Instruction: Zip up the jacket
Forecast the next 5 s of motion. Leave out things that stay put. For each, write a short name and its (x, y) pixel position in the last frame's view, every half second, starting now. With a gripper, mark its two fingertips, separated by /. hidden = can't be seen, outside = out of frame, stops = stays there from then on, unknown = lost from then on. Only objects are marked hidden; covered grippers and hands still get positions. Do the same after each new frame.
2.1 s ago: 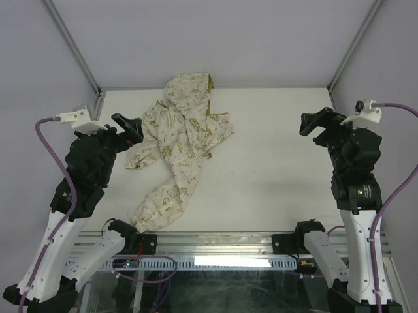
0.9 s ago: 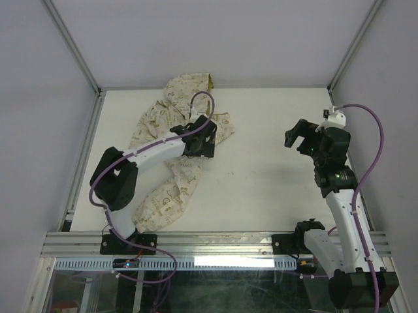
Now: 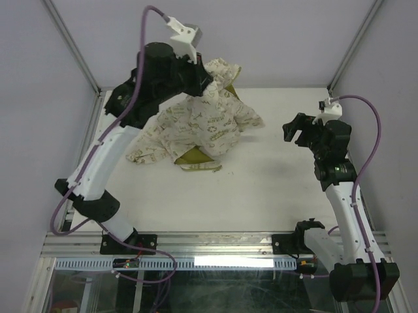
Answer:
cream printed hooded jacket with olive lining: (199, 123) (191, 148) (175, 177) (177, 176) (197, 165) (241, 142) (236, 144) (232, 144) (217, 147) (203, 155) (202, 154)
robot's left gripper: (210, 77)/(211, 77) (145, 124)/(150, 124) (139, 145)/(162, 138) (161, 180)/(182, 171) (160, 165)/(179, 156) (179, 151)/(198, 145) (221, 154)/(235, 148) (195, 142)/(196, 142) (161, 168)/(161, 168) (150, 156)/(151, 156) (150, 157)/(151, 156)
robot's right gripper: (285, 125)/(304, 128) (263, 125)/(280, 124) (227, 156)/(240, 151) (199, 167)/(207, 163) (250, 130)/(250, 130) (265, 125)/(265, 125) (263, 135)/(263, 135) (280, 122)/(280, 122) (232, 134)/(242, 131) (243, 139)/(259, 138) (221, 155)/(236, 155)

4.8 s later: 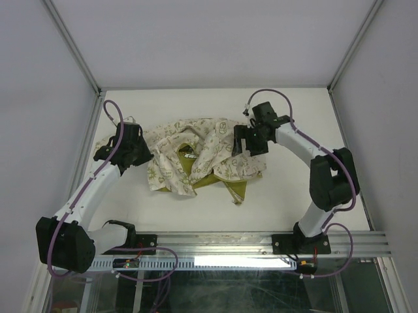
cream printed hooded jacket with olive lining: (201, 155) (203, 153) (206, 151) (208, 149) (208, 149) (208, 149) (210, 151) (211, 152) (209, 152) (203, 151) (200, 150)
robot's left gripper: (150, 157)/(151, 156) (150, 158)/(150, 158) (149, 164)/(149, 163) (152, 160)/(152, 160) (153, 159)/(154, 159) (151, 158)/(151, 157) (145, 157)/(145, 157) (144, 157)/(145, 157) (139, 151)/(154, 144) (152, 146)/(167, 139) (193, 156)/(206, 152)
robot's right gripper: (233, 154)/(250, 154) (226, 136)/(226, 136) (255, 59)/(264, 62) (256, 149)/(269, 153) (253, 165)/(265, 171) (271, 152)/(271, 152) (267, 111)/(269, 111) (252, 137)/(267, 137) (253, 156)/(268, 157) (221, 125)/(222, 125) (222, 134)/(236, 133)

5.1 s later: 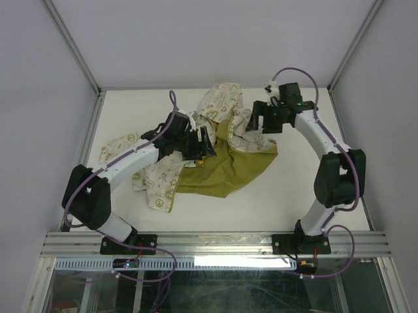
cream printed hooded jacket with olive lining: (199, 149) (199, 149) (196, 145) (192, 142) (189, 140) (185, 142) stops
robot's left gripper: (202, 158)/(216, 155) (226, 166)/(237, 165) (220, 152)/(228, 151) (212, 143)/(220, 141) (208, 140)/(215, 138) (205, 141)/(214, 139) (194, 141)/(208, 137) (217, 177)/(228, 174) (222, 182)/(228, 180) (213, 165)/(213, 165) (213, 150)/(213, 151)
robot's right gripper: (245, 130)/(260, 132) (258, 139)/(272, 142) (246, 164)/(258, 165) (251, 172)/(252, 172) (256, 138)/(256, 138) (208, 166)/(214, 165) (239, 170)/(248, 169) (238, 172)/(247, 172) (237, 171)/(245, 170) (231, 176)/(240, 174) (219, 168)/(227, 162)

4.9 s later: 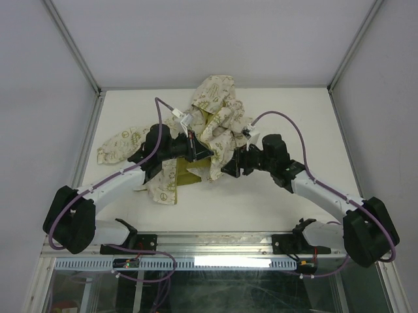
robot's left gripper: (213, 152)/(213, 152) (214, 155)/(214, 156) (200, 148)/(206, 150) (205, 162)/(217, 165) (199, 159)/(210, 160) (201, 159)/(207, 160) (205, 160)/(205, 160) (203, 154)/(204, 154) (206, 154)/(206, 154) (205, 154)/(207, 154) (199, 156)/(202, 157)
robot's right gripper: (221, 169)/(230, 164) (212, 163)/(218, 154) (209, 156)/(209, 156) (211, 155)/(211, 155) (211, 155)/(211, 155) (210, 156)/(210, 156) (215, 155)/(218, 153) (209, 164)/(215, 156) (202, 166)/(207, 158) (202, 165)/(202, 165) (203, 162)/(203, 162)

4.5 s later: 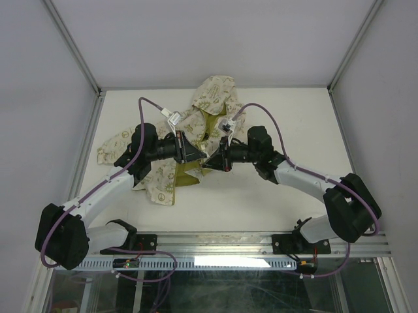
robot's left gripper: (206, 154)/(207, 155) (199, 155)/(202, 156) (201, 161)/(202, 161) (176, 181)/(185, 179) (160, 197)/(172, 194) (161, 201)/(172, 199) (171, 200)/(172, 200) (183, 168)/(183, 168) (190, 156)/(190, 156) (192, 150)/(192, 150) (192, 150)/(192, 150)
robot's right gripper: (202, 165)/(202, 165) (203, 163)/(203, 163) (204, 162)/(204, 162) (212, 158)/(212, 158) (214, 162)/(214, 162) (215, 165)/(215, 165) (216, 165)/(216, 165) (216, 164)/(216, 164) (207, 162)/(207, 162) (202, 162)/(202, 162) (200, 161)/(200, 161)

